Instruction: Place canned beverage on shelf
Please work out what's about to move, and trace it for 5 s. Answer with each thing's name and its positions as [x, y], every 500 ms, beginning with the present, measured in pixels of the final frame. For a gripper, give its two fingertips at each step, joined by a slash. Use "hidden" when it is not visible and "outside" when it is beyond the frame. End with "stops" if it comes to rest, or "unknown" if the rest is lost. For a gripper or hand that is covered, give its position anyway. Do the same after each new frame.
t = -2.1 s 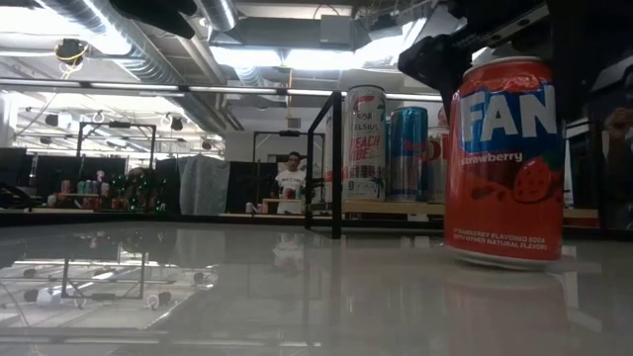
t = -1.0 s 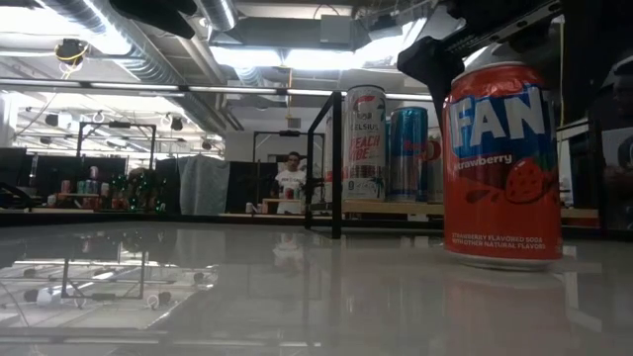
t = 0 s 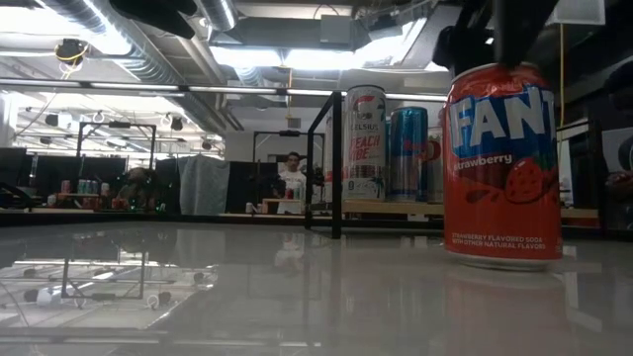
red strawberry Fanta can: [502, 166] [503, 166] [504, 167] [504, 167] [501, 168] [513, 162] [559, 105] [564, 113] [534, 127] [564, 134] [586, 139]
robot's right gripper: [505, 66]/[464, 120] [483, 85]/[456, 126] [491, 103]/[459, 140] [488, 100]/[454, 139] [487, 116]/[457, 145] [502, 115]/[467, 142] [563, 68]/[517, 95] [588, 77]/[553, 100] [516, 104]/[499, 118] [558, 111]/[534, 123] [587, 117]/[564, 124]

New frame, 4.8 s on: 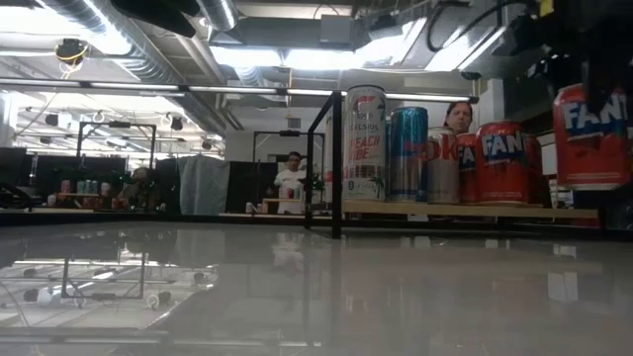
red strawberry Fanta can: [590, 136] [580, 142] [557, 147] [548, 149] [555, 165] stops
robot's right gripper: [587, 113]/[562, 124] [578, 123]/[558, 128] [555, 130]/[539, 134] [545, 133]/[531, 137] [552, 152]/[535, 155] [549, 150]/[530, 152] [549, 151]/[530, 152] [550, 151]/[531, 152] [550, 151]/[531, 152] [549, 151]/[531, 152] [530, 123]/[515, 126]

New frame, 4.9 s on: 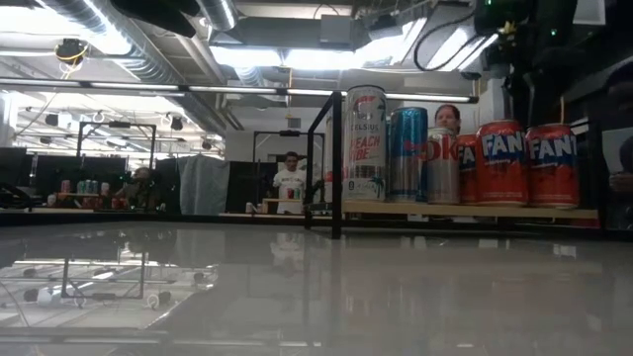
robot's left gripper: [198, 35]/[201, 15] [198, 35]/[201, 15] [201, 34]/[206, 14] outside outside outside outside [148, 19]/[148, 19] [151, 39]/[151, 39] [159, 65]/[159, 65] [167, 69]/[167, 69]
robot's right gripper: [532, 131]/[517, 133] [544, 90]/[530, 106] [550, 35]/[540, 67] outside outside outside outside outside [541, 4]/[541, 4] [543, 25]/[543, 25] [529, 39]/[529, 39]

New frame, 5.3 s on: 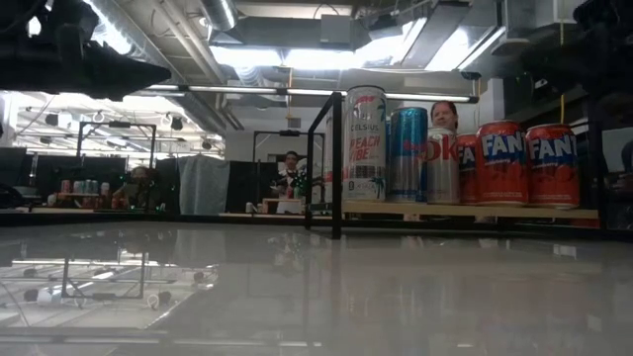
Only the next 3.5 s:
robot's left gripper: [173, 75]/[173, 75] [178, 90]/[178, 90] [178, 101]/[178, 101] stops
robot's right gripper: [523, 58]/[523, 58] [507, 85]/[507, 85] [494, 104]/[494, 104] stops

